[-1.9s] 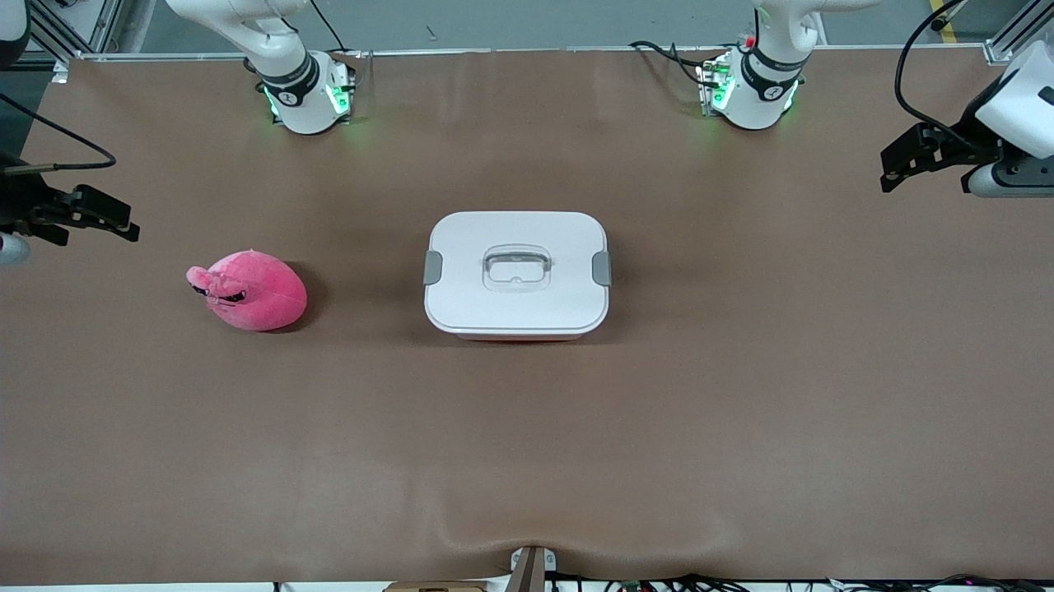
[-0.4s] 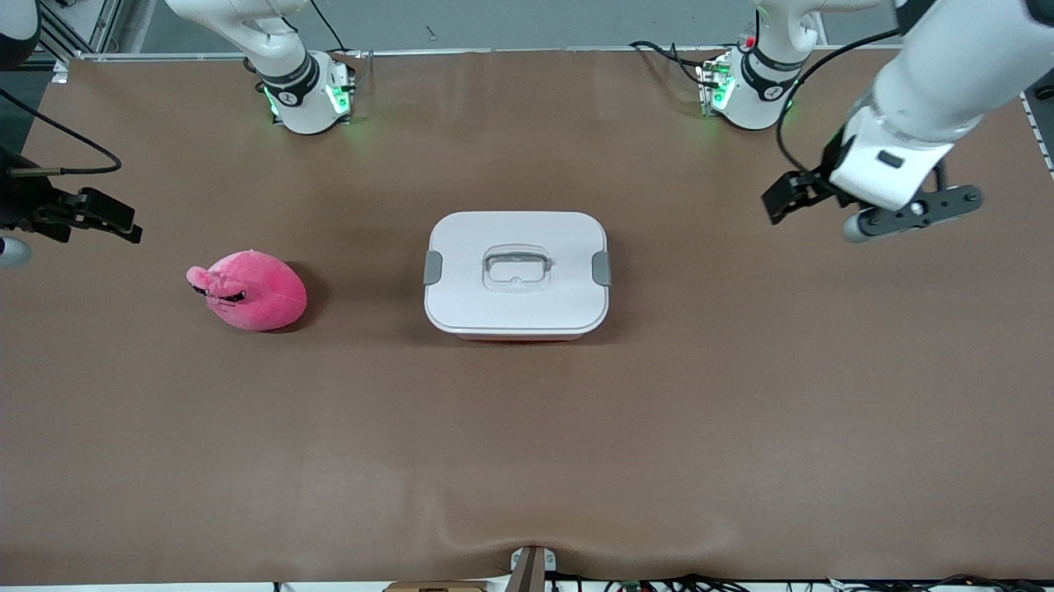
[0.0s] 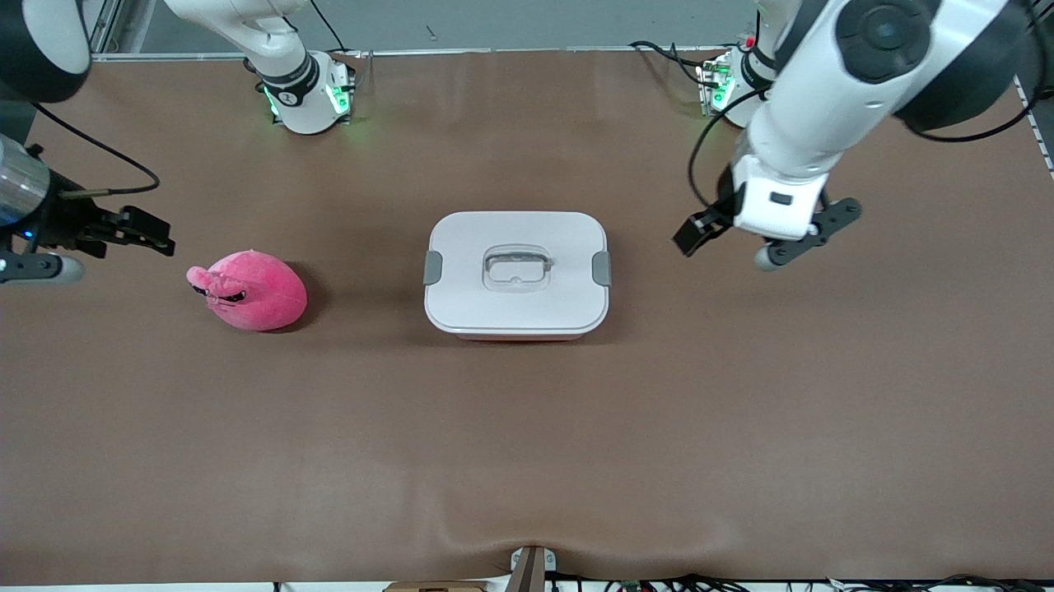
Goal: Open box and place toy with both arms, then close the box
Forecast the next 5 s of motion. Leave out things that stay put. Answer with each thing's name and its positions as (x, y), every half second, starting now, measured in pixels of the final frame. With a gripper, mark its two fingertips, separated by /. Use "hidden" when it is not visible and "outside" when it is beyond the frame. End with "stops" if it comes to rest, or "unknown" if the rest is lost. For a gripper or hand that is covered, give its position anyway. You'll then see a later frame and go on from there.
robot's left gripper: (685, 251)/(734, 221) (591, 262)/(620, 223) (561, 271)/(575, 228) (555, 283)/(554, 241) (549, 278)/(539, 237) (546, 281)/(537, 241) (525, 274)/(522, 237) (513, 262)/(512, 228) (511, 263)/(510, 234) (513, 262)/(512, 246) (513, 258)/(512, 255)
robot's right gripper: (107, 252)/(170, 250) (154, 271)/(211, 267) (174, 272)/(224, 266) (191, 283)/(235, 278) (202, 287)/(241, 283) (212, 283)/(235, 281) (223, 282)/(224, 282) (212, 281)/(213, 281) (195, 280)/(197, 280) stops

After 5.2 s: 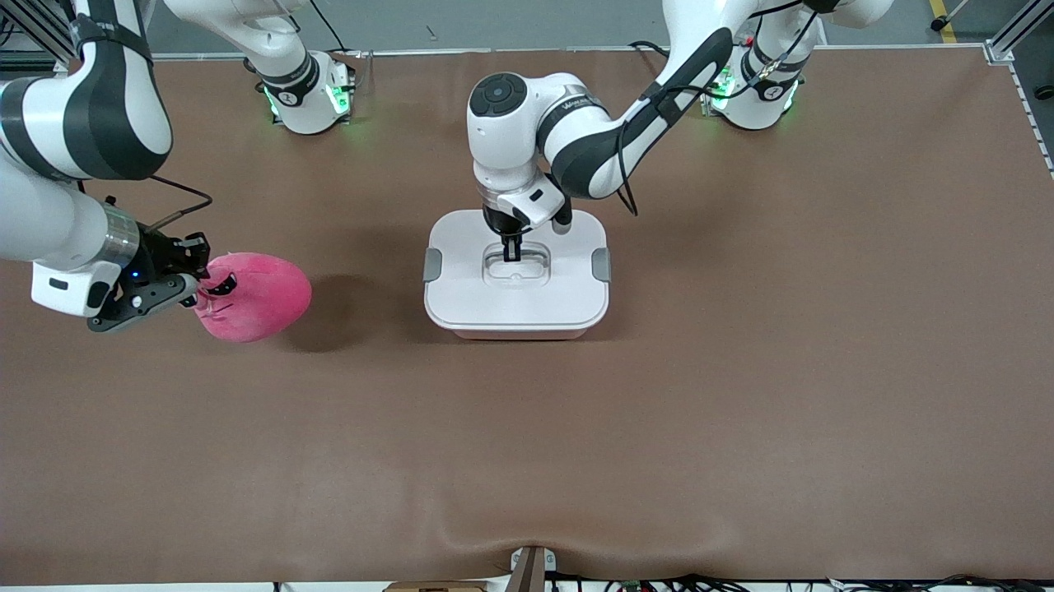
pink plush toy: (252, 296) (244, 305) (233, 311) (298, 312) (360, 307) (409, 275) (448, 254) (446, 272) (457, 265) (480, 273) (504, 282)
white box lid with grey handle: (517, 270) (518, 269) (522, 268) (591, 289) (656, 307) (703, 311) (743, 311) (750, 297) (748, 293) stops
robot's left gripper: (512, 258)/(512, 255) (512, 259)/(512, 256) (517, 257)/(517, 254) (572, 261)/(572, 257) (659, 304)/(659, 300) (729, 317)/(730, 313) (755, 312)/(756, 308) (766, 302)/(767, 297) (763, 297)/(763, 293) stops
robot's right gripper: (201, 274)/(203, 273) (195, 277)/(197, 276) (190, 280)/(191, 279) (237, 278)/(239, 277) (331, 270)/(332, 269) (389, 245)/(390, 243) (422, 229)/(422, 227) (427, 232)/(427, 231) (440, 226)/(439, 225) (448, 233)/(448, 231) (441, 256)/(437, 235)

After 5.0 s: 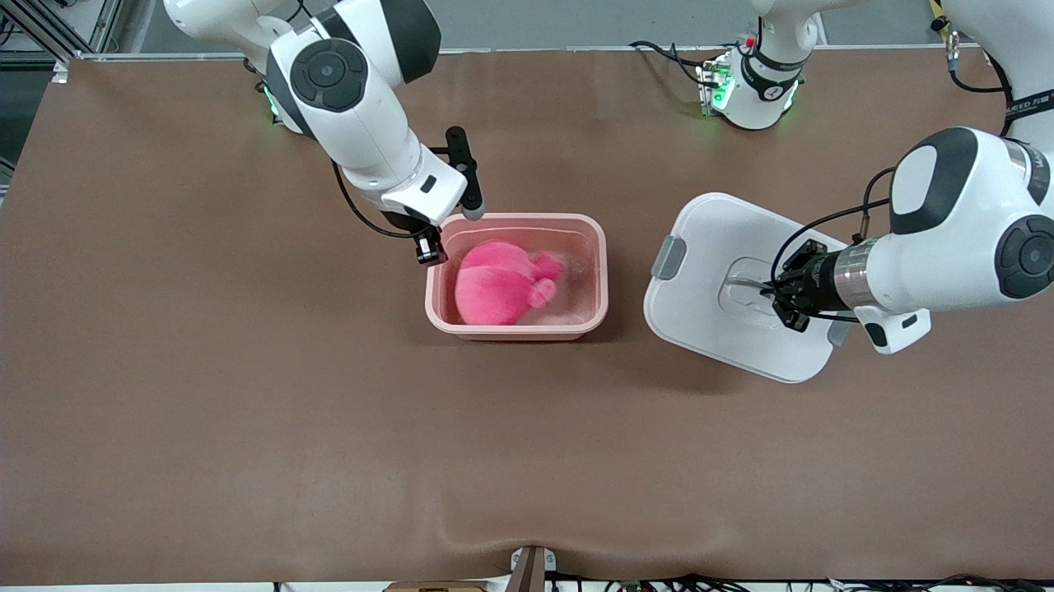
pink plush toy: (506, 283) (534, 285) (534, 285) (534, 285) hidden hidden hidden hidden hidden hidden hidden
white box lid with grey handle: (749, 288) (751, 286) (710, 280) (620, 278) (558, 283) (532, 282) (520, 278) stops
robot's left gripper: (765, 293)/(766, 289) (767, 291)/(768, 287) (723, 286)/(724, 282) (627, 278)/(627, 274) (552, 276)/(552, 273) (525, 271)/(525, 268) (515, 267)/(515, 264) stops
robot's right gripper: (442, 257)/(436, 234) (416, 281)/(409, 230) (307, 292)/(329, 239) (213, 259)/(264, 217) (105, 250)/(173, 231) (51, 244)/(120, 236) (48, 235)/(117, 235) (41, 235)/(108, 237) (44, 233)/(110, 235) (55, 233)/(118, 235) (56, 232)/(119, 234)

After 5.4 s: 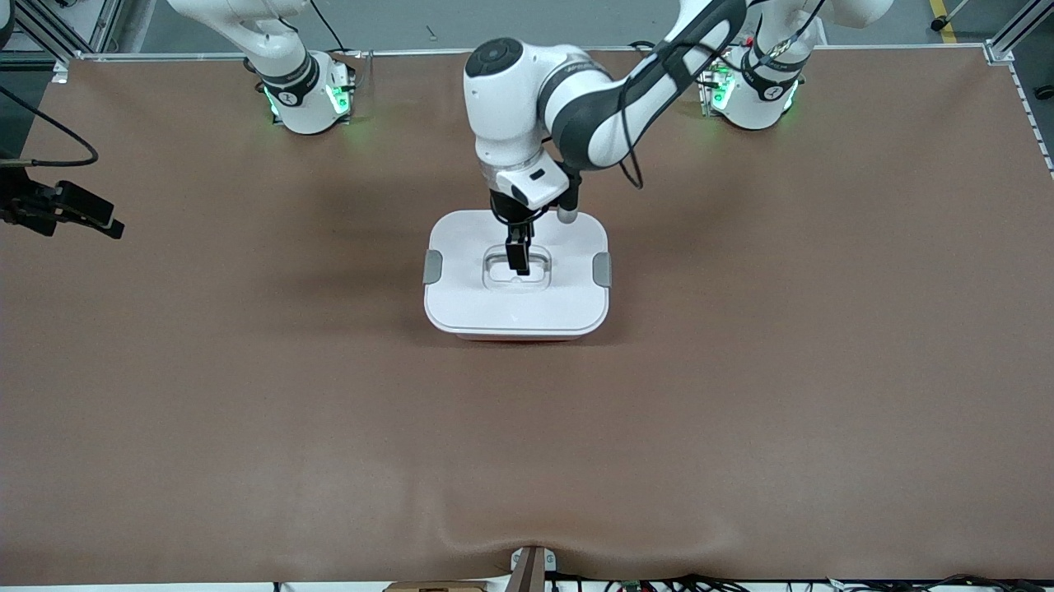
robot's left gripper: (524, 273)/(528, 237) (580, 277)/(586, 231) (660, 291)/(669, 240) (744, 305)/(763, 253) (819, 300)/(856, 256) (884, 256)/(938, 225) (907, 210)/(973, 189) (914, 173)/(985, 161) (899, 168)/(972, 165) (878, 173)/(949, 173) (877, 167)/(948, 169)
robot's right gripper: (56, 230)/(119, 232) (54, 229)/(118, 232) (56, 228)/(119, 229) (40, 229)/(106, 229) (27, 230)/(97, 227) (21, 230)/(91, 227) (22, 230)/(91, 228) (26, 231)/(95, 228) (26, 233)/(95, 230) (30, 234)/(99, 231) (21, 234)/(93, 231)

